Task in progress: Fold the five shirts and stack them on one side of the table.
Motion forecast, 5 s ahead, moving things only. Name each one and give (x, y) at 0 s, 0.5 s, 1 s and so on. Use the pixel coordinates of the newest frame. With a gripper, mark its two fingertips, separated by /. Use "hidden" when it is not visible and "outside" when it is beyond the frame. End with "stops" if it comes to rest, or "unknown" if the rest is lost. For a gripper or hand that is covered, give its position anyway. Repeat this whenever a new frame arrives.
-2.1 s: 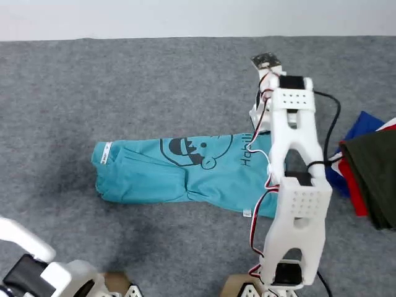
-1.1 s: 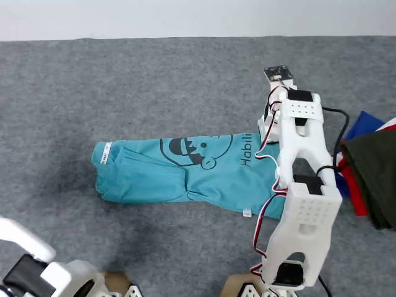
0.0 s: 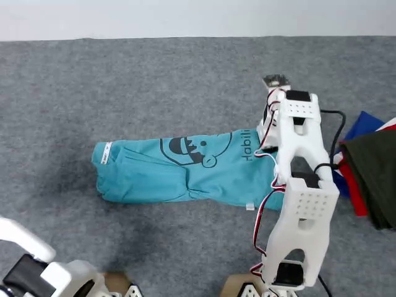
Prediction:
teal printed shirt: (192, 169) (192, 168) (192, 168) (194, 164) (194, 164) (194, 164) (194, 163) (193, 163) (211, 160) (196, 163) (175, 163)
right gripper: (270, 152)/(288, 151) (270, 148)/(291, 147) (268, 157)/(286, 155) (271, 147)/(289, 148) (272, 157)/(294, 160) (271, 167)/(296, 165) (272, 163)/(289, 162) (271, 162)/(276, 162) (299, 157)/(304, 157) (249, 144)/(254, 144) (179, 148)/(184, 146)

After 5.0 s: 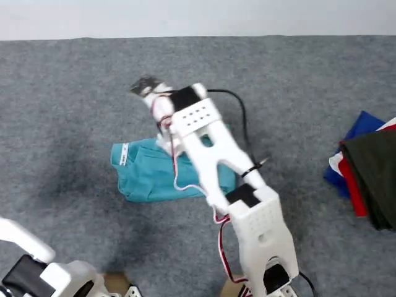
teal printed shirt: (175, 163) (164, 162) (162, 164) (162, 164) (162, 164) (162, 164) (162, 165) (162, 166) (159, 170) (155, 177) (156, 177)
right gripper: (179, 148)/(184, 146) (134, 158)/(138, 154) (124, 167)/(131, 158) (125, 172)/(135, 160) (145, 170)/(156, 158) (164, 167)/(178, 157) (148, 174)/(158, 164) (131, 180)/(139, 171) (127, 192)/(133, 183) (131, 205)/(136, 199) (147, 191)/(153, 186)

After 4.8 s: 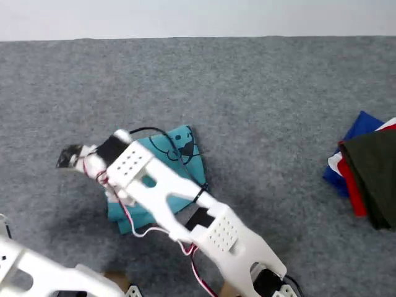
teal printed shirt: (156, 177) (156, 176) (163, 170) (166, 169) (165, 169) (164, 170) (164, 170) (164, 170) (164, 170) (178, 163) (196, 154)
right gripper: (129, 200)/(135, 194) (175, 178)/(181, 174) (182, 168)/(189, 165) (147, 184)/(153, 178) (153, 174)/(160, 168) (172, 156)/(180, 150) (190, 154)/(200, 150) (186, 160)/(201, 157) (178, 170)/(192, 165) (195, 161)/(205, 156) (217, 147)/(225, 142)

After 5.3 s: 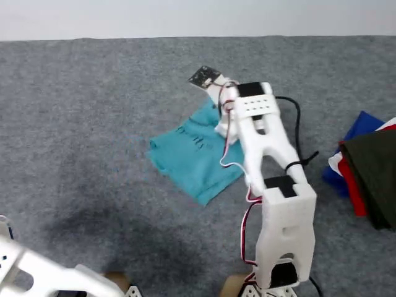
teal printed shirt: (206, 149) (207, 146) (208, 142) stops
right gripper: (231, 139)/(236, 134) (223, 139)/(231, 133) (216, 139)/(225, 131) (210, 160)/(220, 153) (211, 167)/(221, 161) (211, 168)/(221, 162) (217, 169)/(229, 164) (212, 153)/(229, 153) (209, 143)/(228, 149) (206, 135)/(226, 145) (207, 132)/(222, 140)

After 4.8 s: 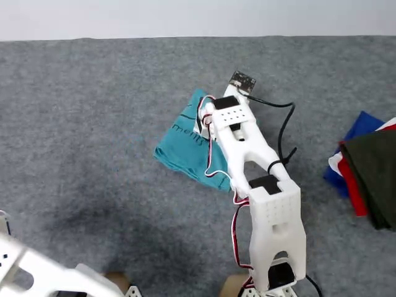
teal printed shirt: (207, 142) (206, 138) (226, 129) (267, 112) (322, 84) (361, 93) (370, 134) (379, 152) (387, 170) (387, 172) (386, 174)
right gripper: (205, 132)/(225, 142) (210, 132)/(219, 137) (233, 116)/(238, 119) (270, 94)/(275, 97) (320, 77)/(324, 81) (364, 82)/(368, 87) (383, 110)/(386, 115) outside outside outside outside

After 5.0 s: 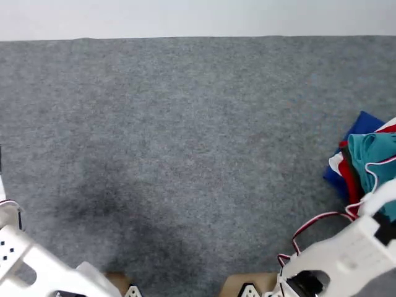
teal printed shirt: (386, 174) (385, 171) (368, 167) (374, 166) (378, 167) (379, 168) (373, 176) stops
left gripper: outside outside (10, 212)/(15, 212) (10, 212)/(15, 212) (10, 212)/(15, 212) (11, 212)/(16, 212) (12, 212)/(17, 212) (27, 204)/(33, 204) (75, 180)/(81, 180) (100, 176)/(107, 176) (114, 179)/(121, 178)
right gripper: outside (387, 150)/(392, 156) (345, 144)/(350, 148) outside outside (390, 167)/(394, 173) (371, 179)/(376, 184) outside (335, 194)/(340, 198) (296, 210)/(302, 211) (283, 205)/(289, 205)

